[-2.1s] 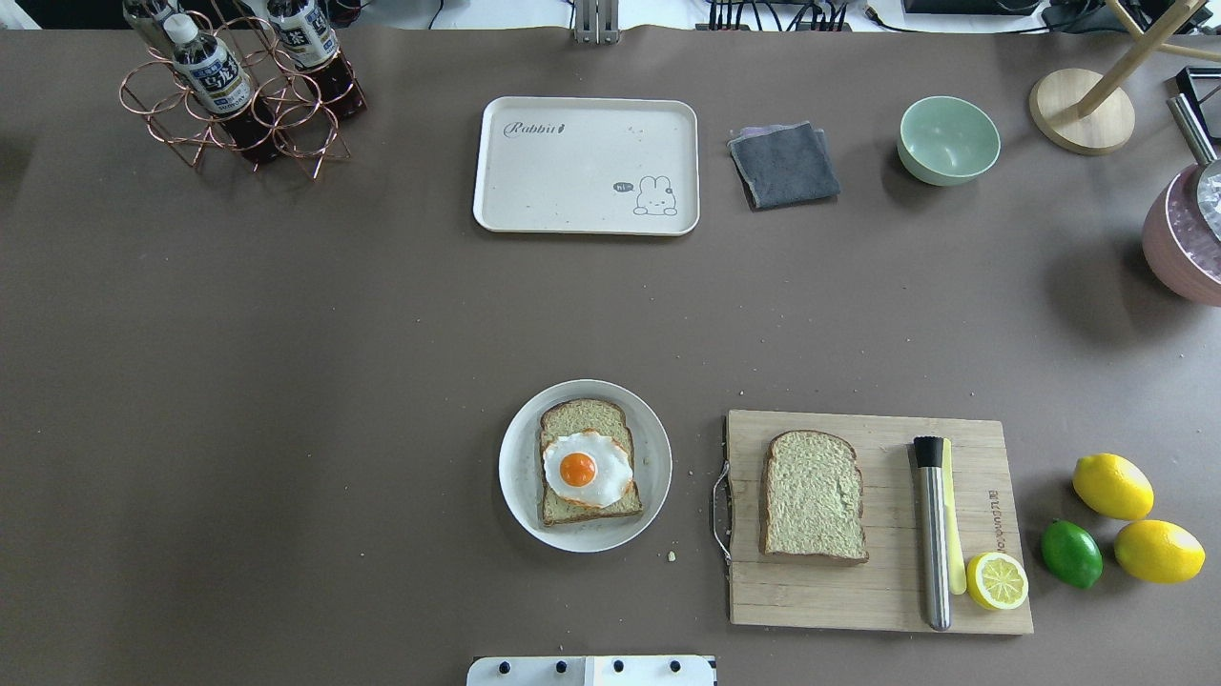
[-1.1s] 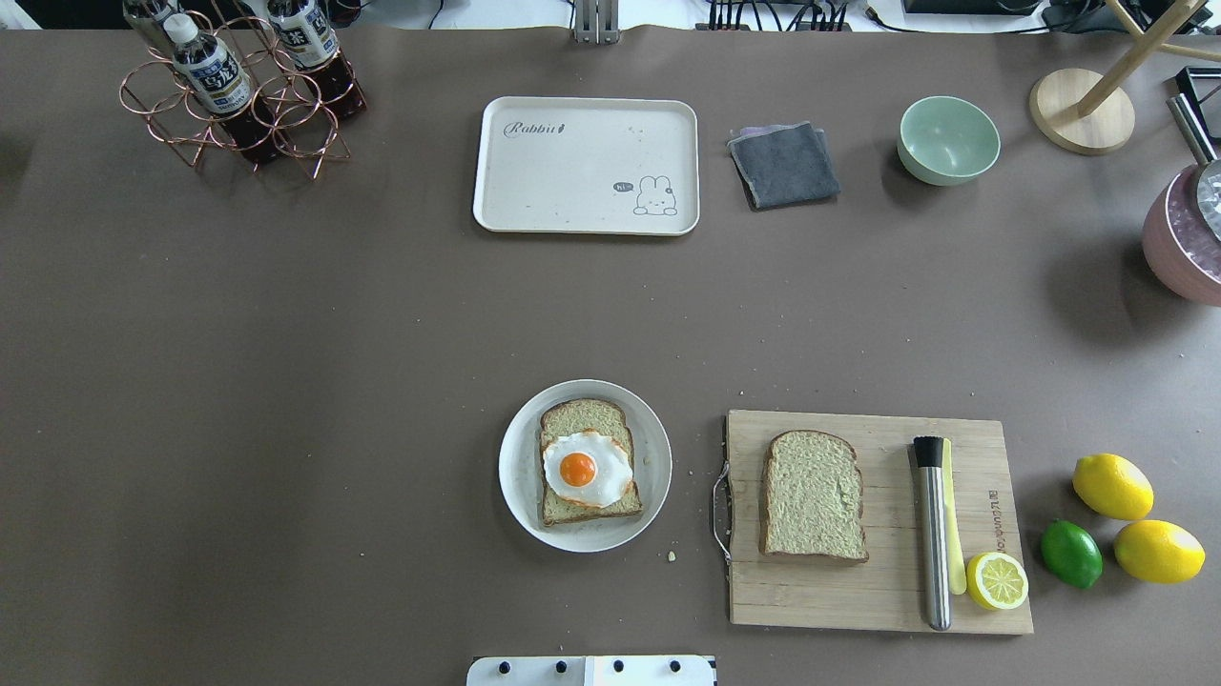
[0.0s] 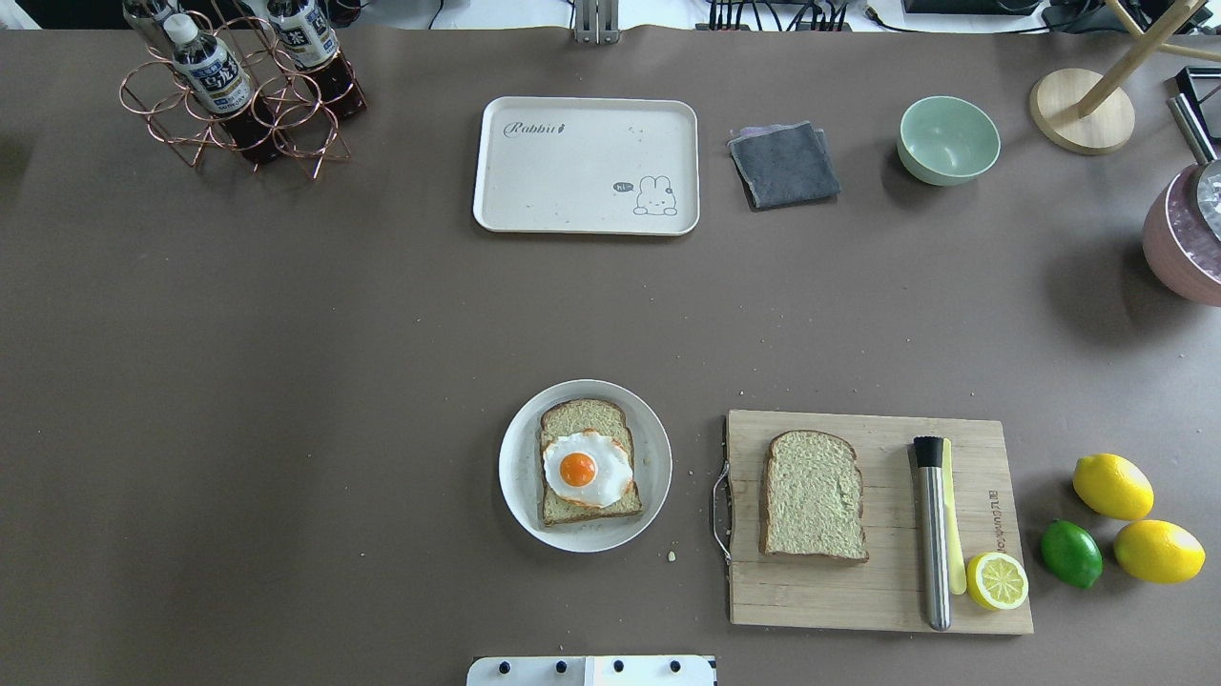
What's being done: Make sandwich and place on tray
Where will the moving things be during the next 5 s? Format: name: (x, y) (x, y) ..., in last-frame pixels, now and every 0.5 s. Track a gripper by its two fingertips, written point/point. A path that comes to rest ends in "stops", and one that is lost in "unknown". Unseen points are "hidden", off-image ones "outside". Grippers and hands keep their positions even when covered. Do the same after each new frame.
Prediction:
plain bread slice: (815, 495) (815, 495) (815, 495) (815, 495) (815, 495) (815, 495) (815, 495) (815, 495) (815, 495) (809, 491) (745, 451)
robot's right gripper: outside outside (1171, 288)/outside (963, 311)/(1028, 318) (859, 355)/(922, 364) (827, 419)/(881, 427) (821, 452)/(867, 457) (824, 465)/(863, 468) (832, 470)/(867, 473) (841, 470)/(846, 471) (794, 423)/(799, 423)

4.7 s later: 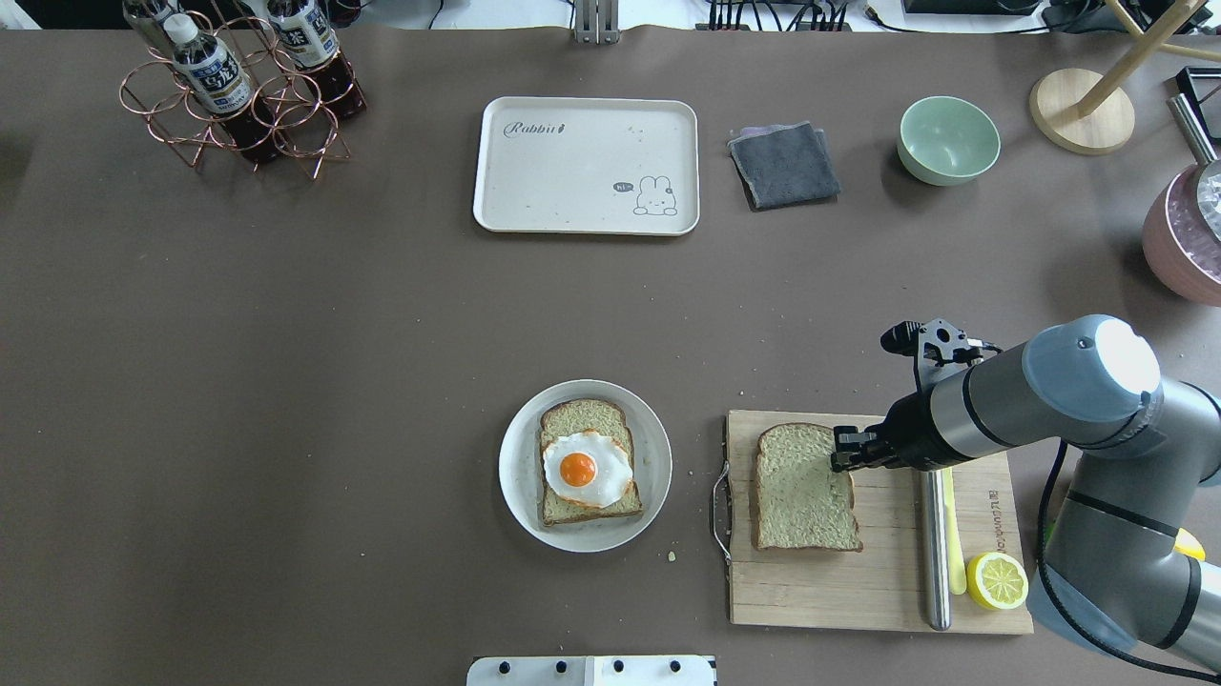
plain bread slice: (805, 488) (713, 433) (607, 431) (591, 438) (586, 445) (581, 457) stops
robot's left gripper: outside outside outside outside outside outside outside outside (99, 320)/(171, 302) (293, 380)/(360, 363) (433, 429)/(487, 417)
robot's right gripper: (834, 462)/(839, 462) (758, 406)/(763, 407) (642, 408)/(645, 408) (603, 420)/(607, 420) (611, 420)/(614, 420) (613, 429)/(617, 429) (591, 418)/(636, 412) (632, 350)/(696, 349) (752, 280)/(816, 291) (920, 270)/(981, 270) (1087, 276)/(1149, 266)

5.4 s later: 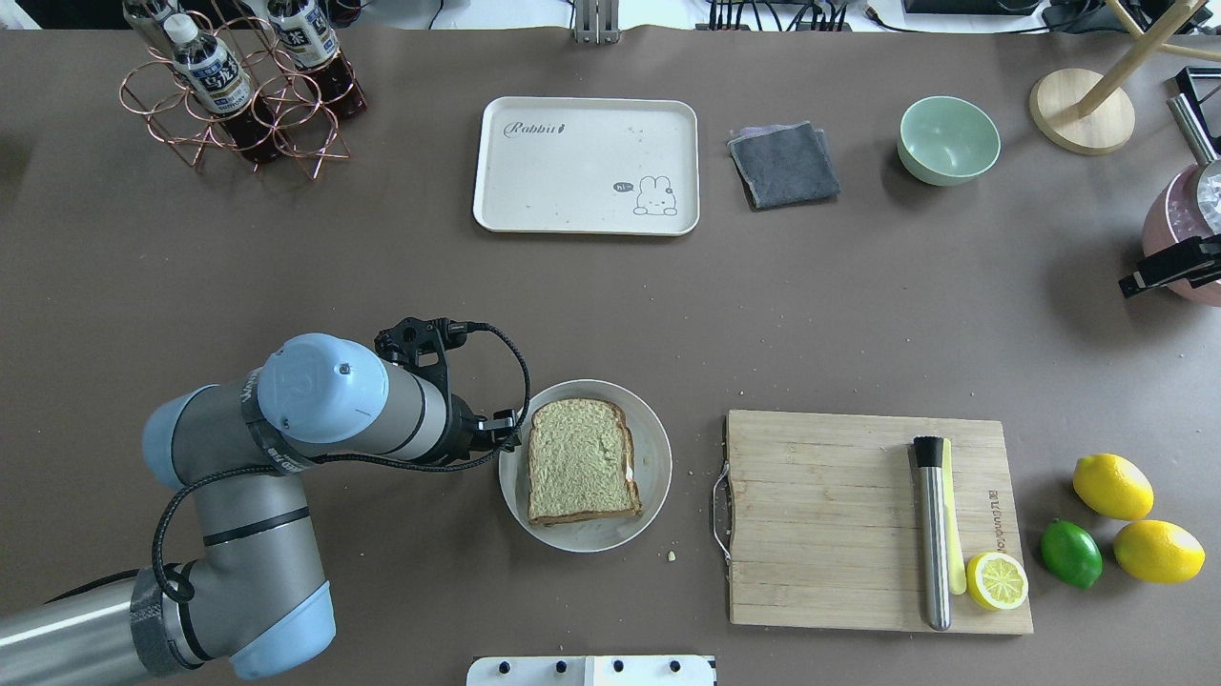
plain bread slice: (580, 461) (580, 461) (583, 459) (588, 455) (583, 324) (579, 190) (581, 153) stops
round white plate: (586, 465) (586, 465) (588, 462) (591, 459) (584, 327) (577, 194) (579, 158) stops
bread slice: (588, 463) (588, 463) (590, 461) (593, 457) (588, 329) (583, 199) (585, 164) stops
robot's left gripper: (469, 451)/(512, 444) (488, 471)/(518, 466) (503, 478)/(511, 477) (511, 470)/(512, 470) (499, 355)/(501, 355) (506, 215)/(507, 215) (518, 186)/(520, 185) (515, 179)/(539, 164) (437, 193)/(493, 159) (276, 218)/(338, 191) (11, 230)/(76, 235)
robot's right gripper: (1125, 288)/(1187, 279) (1133, 296)/(1195, 287) (1137, 302)/(1200, 293) (1136, 302)/(1199, 293) (1132, 302)/(1193, 293) (1130, 298)/(1190, 288) (1125, 291)/(1186, 280) (1124, 288)/(1186, 278) (1128, 294)/(1190, 284) (1141, 288)/(1205, 279) (1206, 274)/outside

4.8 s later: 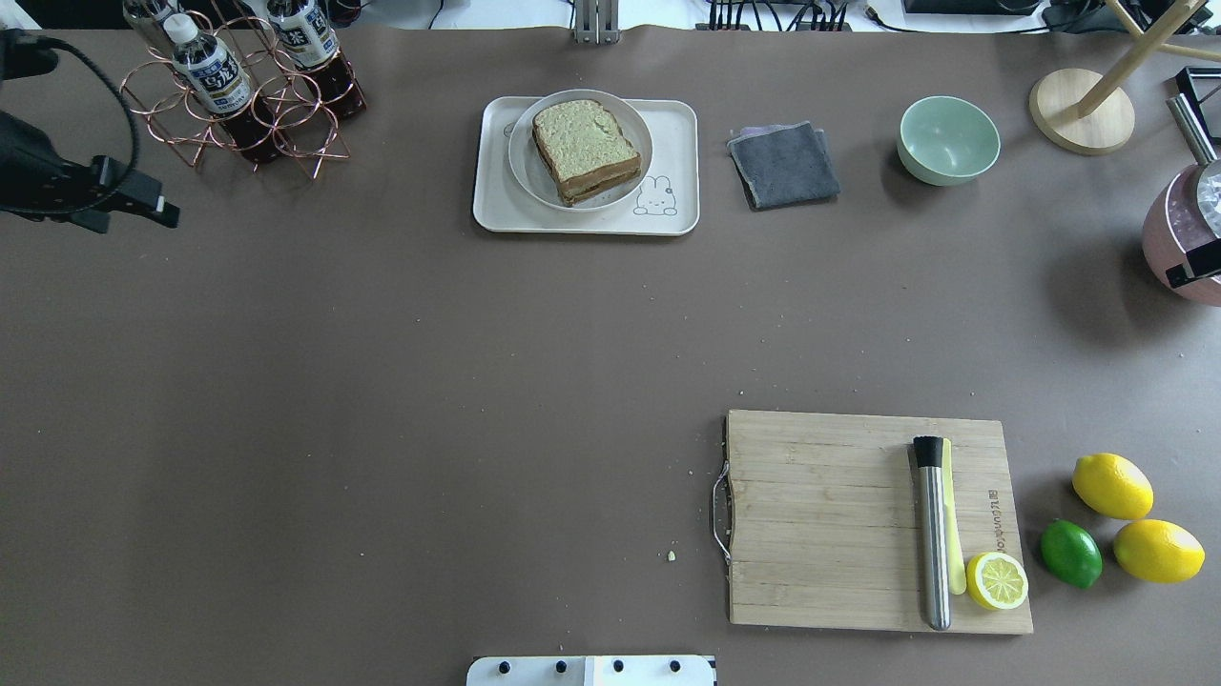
robot's left gripper: (101, 228)/(167, 223) outside outside outside outside outside outside outside outside outside outside
robot's right gripper: (1176, 278)/outside outside outside outside outside outside outside outside outside outside outside

